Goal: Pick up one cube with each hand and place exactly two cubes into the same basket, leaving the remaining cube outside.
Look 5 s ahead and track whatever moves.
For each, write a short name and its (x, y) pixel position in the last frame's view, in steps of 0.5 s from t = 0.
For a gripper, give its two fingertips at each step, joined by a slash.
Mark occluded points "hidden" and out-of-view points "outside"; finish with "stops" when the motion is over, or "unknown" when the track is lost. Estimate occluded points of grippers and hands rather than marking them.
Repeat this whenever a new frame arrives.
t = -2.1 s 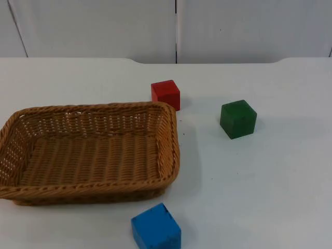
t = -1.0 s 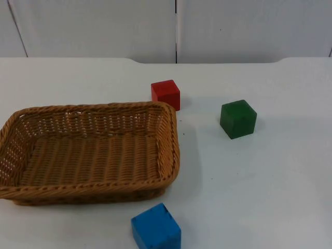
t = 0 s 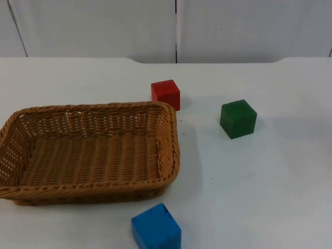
robot's left gripper: outside outside outside outside/(3, 133) outside/(48, 142) (62, 203)/(130, 189) (114, 233)/(177, 216) (130, 240)/(188, 220) (133, 247)/(188, 227) outside/(187, 228) outside/(185, 226)
robot's right gripper: outside outside (290, 35)/outside (270, 61)/(310, 52) (248, 56)/(286, 47) (241, 68)/(277, 59) (237, 87)/(272, 78) (236, 87)/(271, 77) (233, 85)/(268, 77) (227, 105)/(261, 99) (226, 119)/(260, 113)

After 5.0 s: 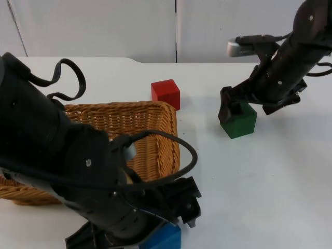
blue cube: (156, 230) (155, 234) (154, 237) (152, 234) (157, 193) (158, 161) (143, 158) (119, 148) (50, 117) (20, 102) (31, 106)
green cube: (238, 119) (241, 117) (244, 116) (246, 106) (253, 75) (260, 52) (261, 58) (237, 62) (183, 69) (153, 71) (145, 79)
robot's left gripper: outside/(185, 226) outside/(185, 225) (144, 247)/(173, 232) (143, 247)/(173, 232) (173, 203)/(208, 189) (139, 158)/(175, 163) (127, 152)/(161, 163) (108, 143)/(141, 156) (33, 112)/(65, 118) (6, 100)/(39, 106) (20, 95)/(51, 101)
robot's right gripper: (226, 119)/(260, 113) (225, 122)/(259, 116) (231, 121)/(253, 117) (233, 109)/(251, 106) (239, 76)/(258, 73) (248, 55)/(268, 52) (251, 62)/(271, 59) (223, 68)/(242, 62) (169, 75)/(187, 64) (138, 73)/(158, 61) (132, 76)/(153, 65)

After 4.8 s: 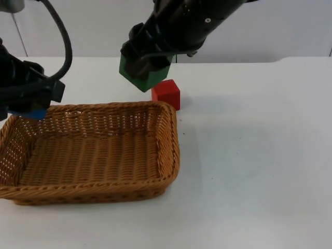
blue cube: (24, 95) (41, 121) (50, 140) (56, 154) (56, 156) (57, 159) stops
green cube: (146, 66) (143, 99) (140, 125) (136, 144) (135, 145) stops
robot's left gripper: (13, 93)/(45, 99) (39, 118)/(66, 125) (35, 135)/(61, 141) (47, 153)/(71, 158) (46, 153)/(72, 159) (37, 128)/(74, 134) outside/(26, 41) outside outside outside outside
robot's right gripper: (133, 69)/(154, 57) (131, 103)/(151, 92) (126, 130)/(145, 119) (125, 149)/(143, 137) (124, 150)/(144, 137) (115, 105)/(137, 92) outside outside outside outside outside

